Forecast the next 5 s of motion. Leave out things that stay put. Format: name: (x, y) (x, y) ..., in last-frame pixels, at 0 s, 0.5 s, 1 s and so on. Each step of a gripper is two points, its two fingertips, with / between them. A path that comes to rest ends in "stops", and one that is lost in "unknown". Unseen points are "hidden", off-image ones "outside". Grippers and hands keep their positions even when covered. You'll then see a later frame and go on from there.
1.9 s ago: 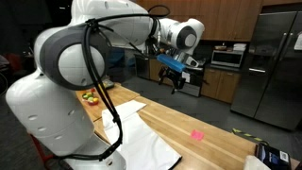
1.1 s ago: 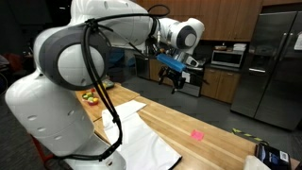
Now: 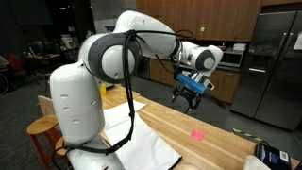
gripper: (185, 113)/(173, 104) (205, 124)/(189, 114) (212, 126)/(194, 118) (211, 127)/(193, 119) (205, 144)/(188, 136) (193, 161)/(178, 149) (192, 164)/(178, 152) (194, 163)/(180, 151) (199, 158)/(186, 147) (197, 157)/(185, 146) (187, 163)/(175, 151)

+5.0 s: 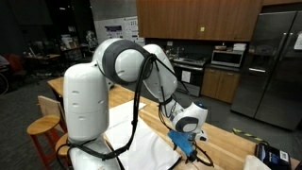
white cloth with black trim: (137, 138) (137, 138) (137, 138) (137, 138) (137, 138) (137, 138) (140, 139) (146, 141) stops
gripper: (187, 163)/(175, 151) (189, 168)/(178, 156) outside/(179, 159) (187, 168)/(176, 157) (184, 168)/(174, 157) (182, 164)/(178, 159) (183, 161)/(182, 161) (195, 159)/(195, 158) (196, 159)/(195, 158) (199, 163)/(192, 155) (190, 164)/(178, 151)

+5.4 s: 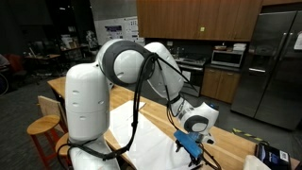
white cloth with black trim: (147, 141) (147, 141) (149, 142) (152, 143) (156, 144) (160, 146) (165, 147) stops
gripper: (190, 165)/(178, 152) outside/(180, 157) outside/(183, 166) outside/(188, 168) outside outside/(227, 168) outside/(227, 166) outside/(226, 165) (235, 162)/(220, 152) (199, 132)/(186, 126) (184, 119)/(172, 113)

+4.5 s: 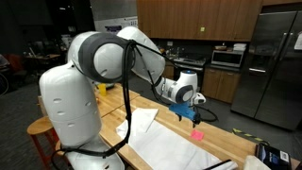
gripper: (198, 131)/(185, 124) (184, 120)/(172, 113) (183, 121)/(171, 114) (172, 121)/(160, 116) (152, 111)/(141, 106) (151, 99)/(143, 93) (152, 102)/(143, 95) (154, 110)/(146, 104) (165, 113)/(155, 109) (164, 107)/(154, 105) (164, 106)/(154, 103)

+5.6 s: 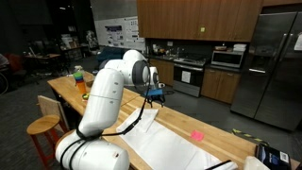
gripper: (164, 107)/(155, 107) (150, 110)/(140, 108) (148, 112)/(139, 107) (150, 113)/(141, 108) (151, 114)/(142, 109) (152, 122)/(143, 118) (153, 124)/(144, 121) (152, 125)/(143, 122) (151, 128)/(143, 124) (148, 126)/(145, 125) (147, 127)/(145, 126)

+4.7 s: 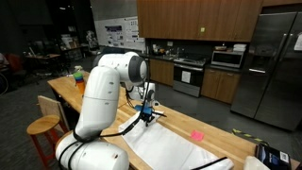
gripper: (147, 126)/(146, 126) (148, 127)/(145, 125) (150, 127)/(143, 125) (150, 127)/(142, 124) (147, 127)/(145, 126) (148, 127)/(146, 126) (150, 126)/(144, 124) (151, 124)/(142, 121) (149, 123)/(142, 120) (146, 123)/(144, 123) (146, 123)/(145, 123)

